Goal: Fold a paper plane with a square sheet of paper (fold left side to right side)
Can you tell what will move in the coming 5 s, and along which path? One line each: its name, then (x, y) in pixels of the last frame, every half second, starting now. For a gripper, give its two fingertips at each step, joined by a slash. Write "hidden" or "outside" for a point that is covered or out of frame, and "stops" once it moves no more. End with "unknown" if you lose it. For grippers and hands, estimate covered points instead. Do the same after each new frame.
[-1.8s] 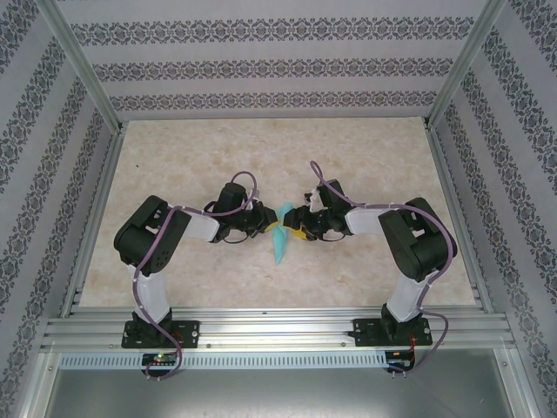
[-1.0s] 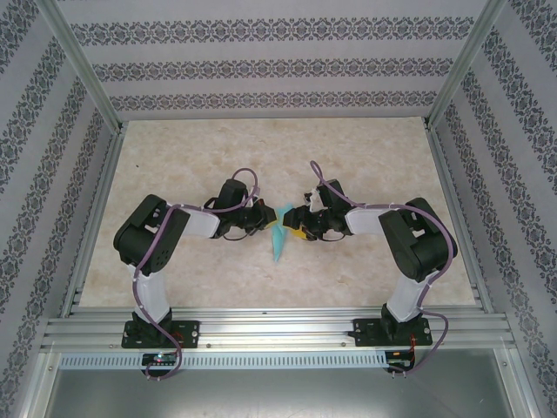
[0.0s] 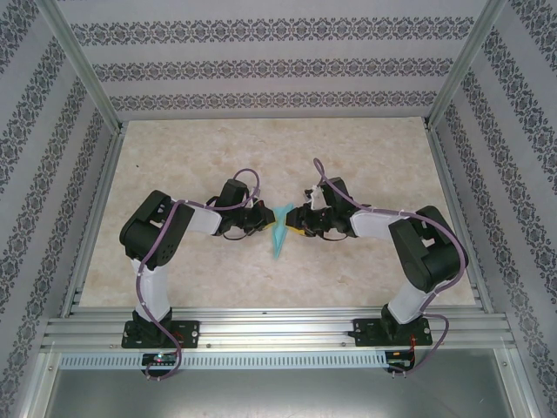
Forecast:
robot's left gripper: (276, 221)/(276, 220) (275, 220)/(276, 220) (274, 219)/(274, 218) (273, 217)/(274, 217) (275, 215)/(275, 215) (275, 215)/(275, 215) (275, 215)/(275, 215) (275, 214)/(276, 213) (257, 197)/(261, 194) (266, 235)/(270, 233) (279, 254)/(280, 252)
robot's right gripper: (283, 224)/(288, 228) (275, 231)/(279, 234) (275, 233)/(278, 235) stops

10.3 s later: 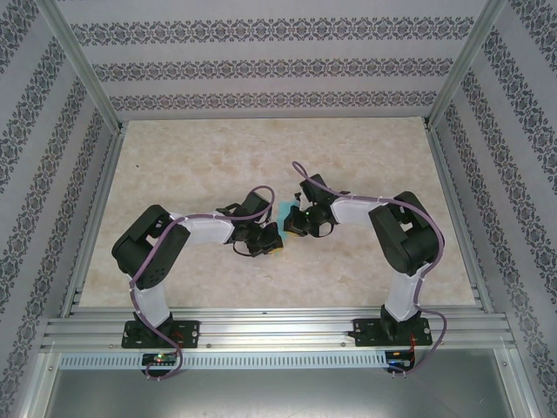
robot's left gripper: (280, 249)/(280, 249) (280, 250)/(280, 249) (280, 249)/(280, 249) (280, 249)/(281, 249) (280, 249)/(281, 249) (280, 249)/(281, 249) (280, 249)/(281, 249) (280, 249)/(281, 249) (280, 249)/(281, 249) (276, 255)/(276, 255) (266, 267)/(266, 267)
robot's right gripper: (285, 231)/(286, 231) (287, 228)/(288, 228) (295, 218)/(296, 218) (300, 210)/(302, 210) (312, 195)/(315, 196) (287, 213)/(289, 213) (299, 204)/(301, 205) (303, 191)/(306, 192) (283, 219)/(286, 220) stops

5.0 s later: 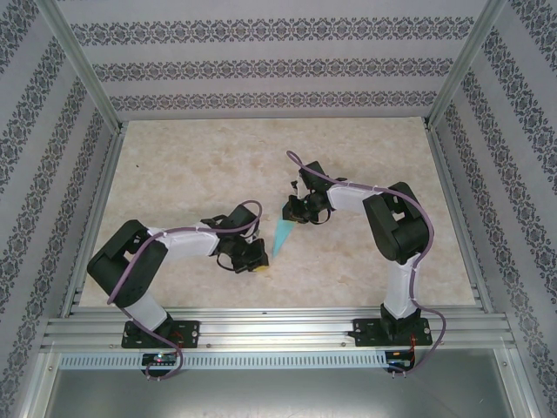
teal paper plane: (287, 221) (288, 221) (288, 221) (287, 221) (287, 221) (286, 221) (288, 222) (287, 217) (277, 213) (293, 222) (294, 223)
robot's left gripper: (266, 267)/(266, 267) (284, 244)/(284, 244) (282, 246)/(282, 246) (267, 259)/(267, 259) (235, 222)/(250, 218) (230, 224)/(246, 219) (229, 224)/(245, 219) (228, 223)/(245, 218) (225, 224)/(241, 219) (219, 221)/(239, 215) (212, 221)/(242, 212)
robot's right gripper: (284, 219)/(287, 220) (284, 219)/(287, 219) (284, 217)/(287, 218) (285, 215)/(289, 216) (290, 198)/(309, 201) (278, 221)/(299, 222) (298, 223)/(302, 223) (293, 209)/(293, 209) (292, 210)/(292, 210) (303, 214)/(315, 214) (290, 234)/(305, 234)

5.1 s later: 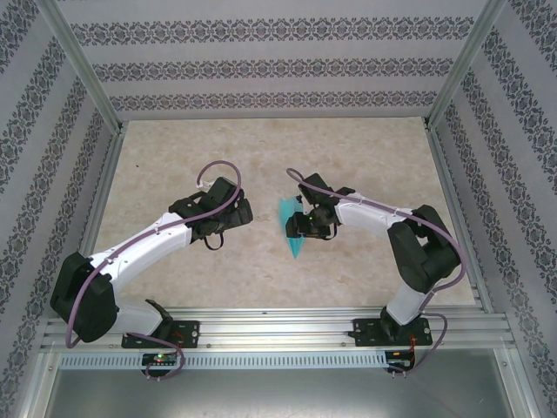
teal paper plane: (294, 223) (294, 223) (293, 224) (296, 215) (300, 198) (304, 181) (303, 184) stops
robot's left gripper: (211, 221)/(242, 212) (211, 221)/(242, 212) (211, 221)/(242, 212) (210, 221)/(241, 212) (207, 219)/(238, 210) (206, 219)/(238, 211) (206, 221)/(237, 212) (206, 221)/(238, 213) (196, 210)/(228, 199) (138, 203)/(170, 186) (131, 213)/(163, 200)
robot's right gripper: (290, 235)/(304, 236) (286, 233)/(298, 233) (290, 237)/(297, 237) (294, 226)/(294, 226) (303, 191)/(303, 191) (304, 190)/(306, 190) (302, 199)/(305, 199) (300, 198)/(307, 198) (312, 181)/(327, 180) (372, 184)/(404, 192) (376, 193)/(406, 199)

